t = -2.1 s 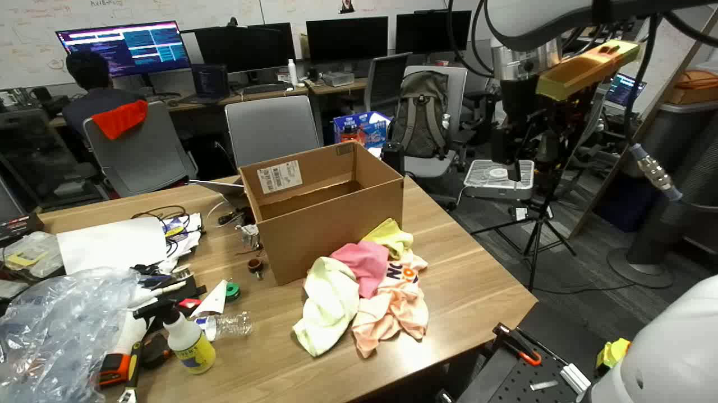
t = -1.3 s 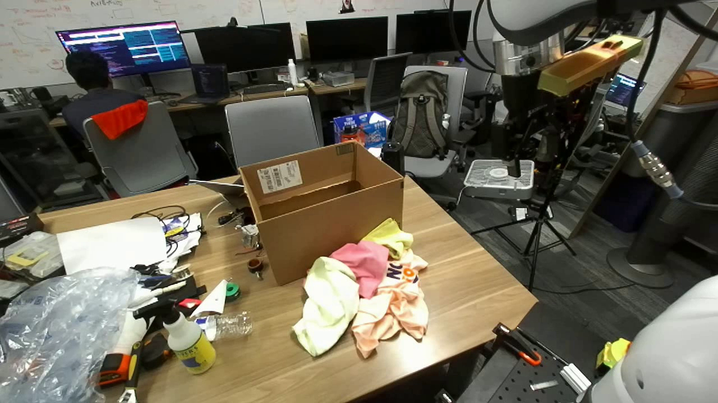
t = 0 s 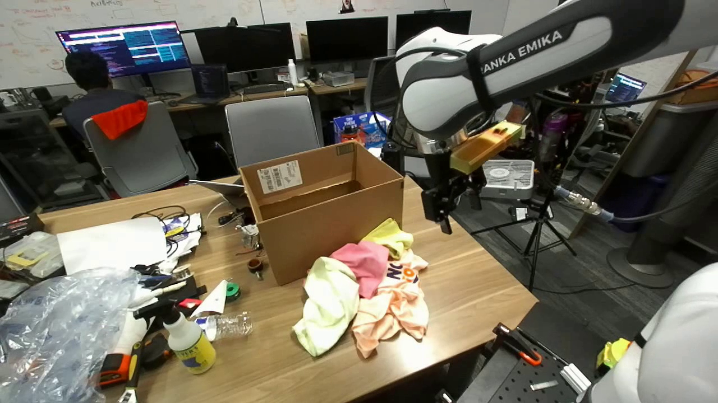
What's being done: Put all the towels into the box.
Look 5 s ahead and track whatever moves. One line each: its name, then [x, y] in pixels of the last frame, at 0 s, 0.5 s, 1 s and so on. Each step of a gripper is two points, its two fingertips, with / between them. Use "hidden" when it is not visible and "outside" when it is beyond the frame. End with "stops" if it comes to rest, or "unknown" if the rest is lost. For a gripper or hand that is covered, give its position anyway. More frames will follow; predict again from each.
gripper: [476, 208]/[450, 231] [452, 233]/[424, 254] [437, 250]/[409, 271] [433, 246]/[406, 265] [429, 236]/[403, 250] [422, 258]/[397, 272] [417, 273]/[393, 287] [423, 281]/[399, 293] [417, 294]/[395, 307] [413, 297]/[392, 310] [413, 296]/[405, 301]

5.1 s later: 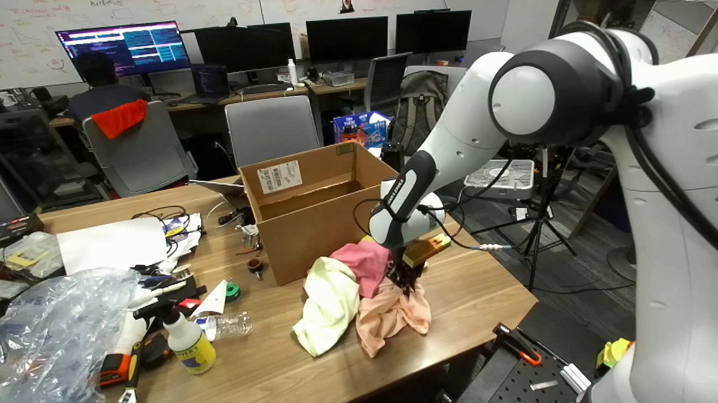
peach towel: [394, 305] [395, 282] [397, 256] [406, 211] [392, 190] [377, 170] [363, 152] [349, 145] [335, 137] [325, 132] hidden
gripper: [412, 291]/[407, 295] [404, 250]/[403, 250] [406, 194]/[405, 195] [405, 141]/[403, 142] [394, 79]/[393, 80] [379, 66]/[378, 67] [346, 83]/[345, 84] [320, 59]/[318, 60] [313, 43]/[312, 43] [323, 57]/[315, 64] [337, 58]/[315, 79]

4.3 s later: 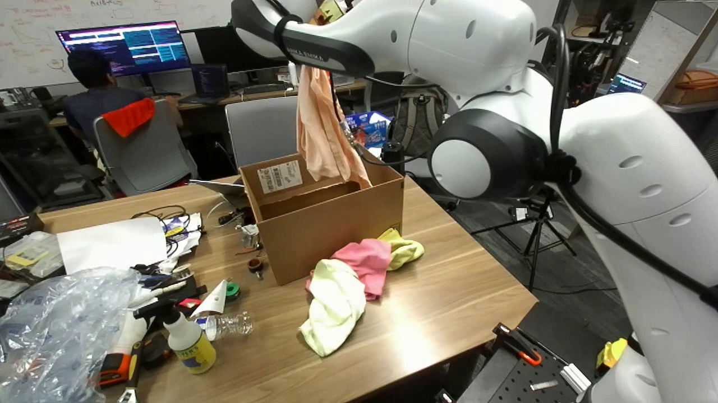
gripper: [319, 54]/[316, 57] [331, 57]/[314, 73] [353, 62]/[328, 86] [375, 61]/[348, 87] [389, 74]/[359, 96] [391, 98]/[359, 114] [383, 127]/[353, 142] [388, 163]/[360, 178] [400, 199]/[374, 214] [410, 250]/[384, 265] [411, 260]/[386, 279]

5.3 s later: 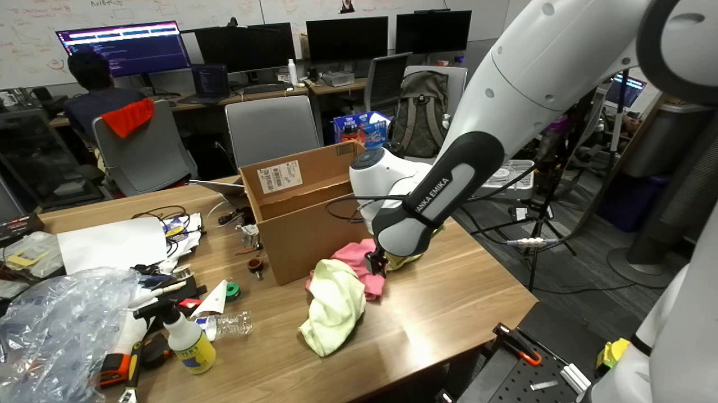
pink towel: [360, 266] [360, 266] [360, 266] [360, 266] [360, 266] [360, 266] [362, 266] [363, 260] [365, 252] [367, 244] [373, 214]
pale green towel: [333, 307] [333, 307] [333, 307] [333, 307] [333, 307] [333, 307] [333, 306] [337, 303] [342, 299] [348, 295] [354, 294]
gripper: [408, 254]/[384, 275] [406, 256]/[384, 277] [401, 249]/[379, 269] [393, 246]/[372, 265] [388, 245]/[368, 264] [391, 240]/[371, 257] [390, 242]/[375, 255] [385, 247]/[381, 251] [384, 243]/[383, 244] [380, 211]/[378, 212] [379, 166]/[378, 167]

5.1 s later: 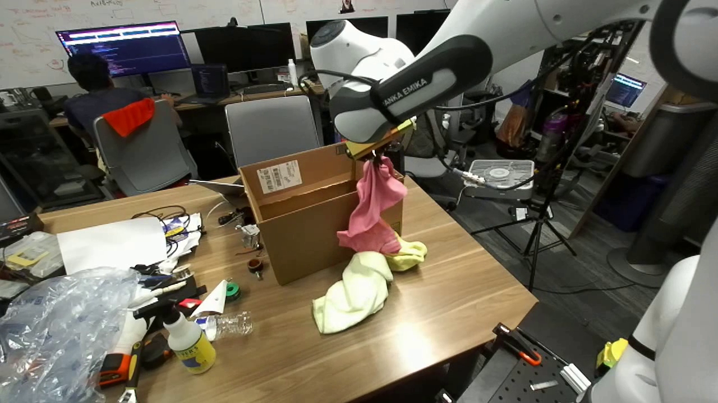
pink towel: [374, 209] [371, 199] [368, 177] [364, 154] [360, 131] [355, 140] hidden hidden hidden hidden hidden
gripper: [380, 162]/[378, 163] [378, 143]/[376, 144] [374, 117]/[372, 119] [370, 79]/[367, 80] [365, 65]/[363, 66] [358, 72]/[357, 73] [367, 73]/[350, 85] [378, 63]/[349, 85] [393, 62]/[362, 84] [407, 82]/[373, 104] [422, 135]/[386, 158]

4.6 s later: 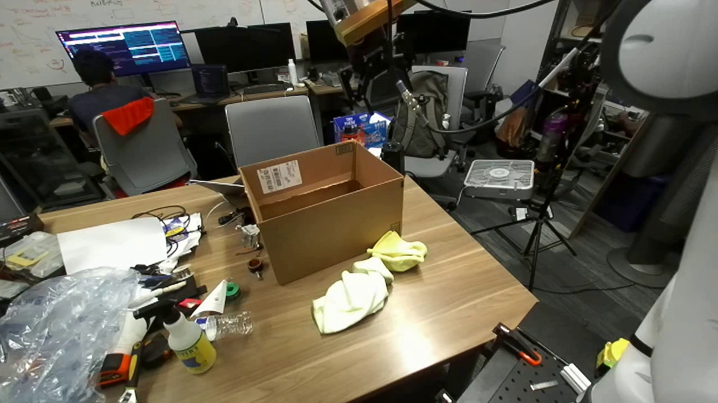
gripper: [410, 90]/[375, 112] [423, 150]/[387, 173] [426, 218]/[395, 241] [415, 246]/[386, 267] [406, 256]/[379, 275] [404, 257]/[378, 274] [393, 256]/[367, 272] [385, 257]/[360, 272] [383, 262]/[360, 276] [384, 266]/[361, 280] [388, 273]/[365, 287]

